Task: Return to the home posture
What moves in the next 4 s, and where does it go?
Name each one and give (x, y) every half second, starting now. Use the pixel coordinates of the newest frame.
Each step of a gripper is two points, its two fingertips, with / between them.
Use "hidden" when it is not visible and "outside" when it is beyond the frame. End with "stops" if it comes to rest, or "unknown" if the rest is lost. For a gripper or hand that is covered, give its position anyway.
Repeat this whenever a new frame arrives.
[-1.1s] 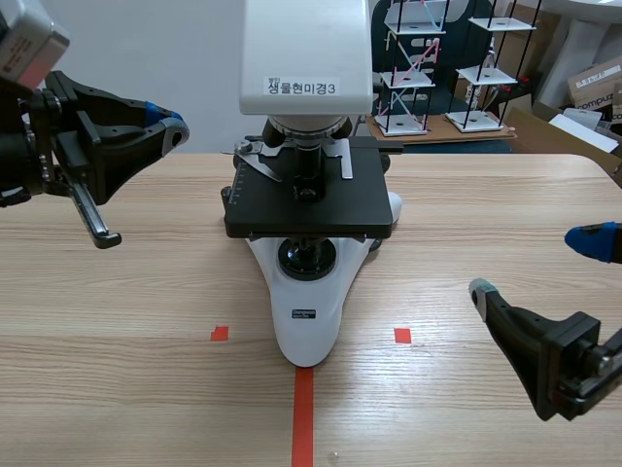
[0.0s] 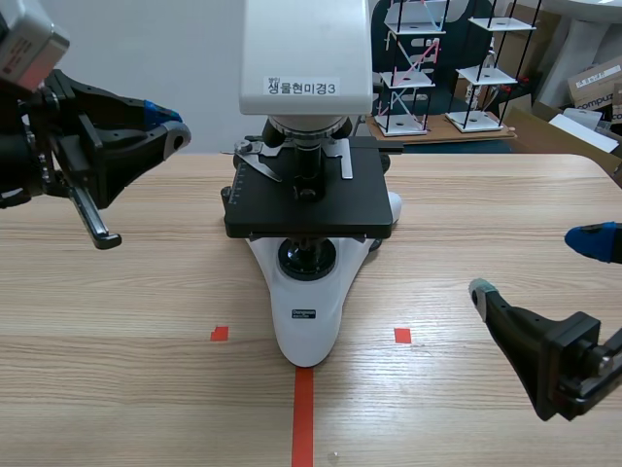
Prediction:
left gripper: (187, 133)/(180, 121) (128, 216)/(74, 159) (88, 256)/(6, 187) (84, 278)/(0, 206) (74, 294)/(0, 221) (64, 310)/(0, 236) stops

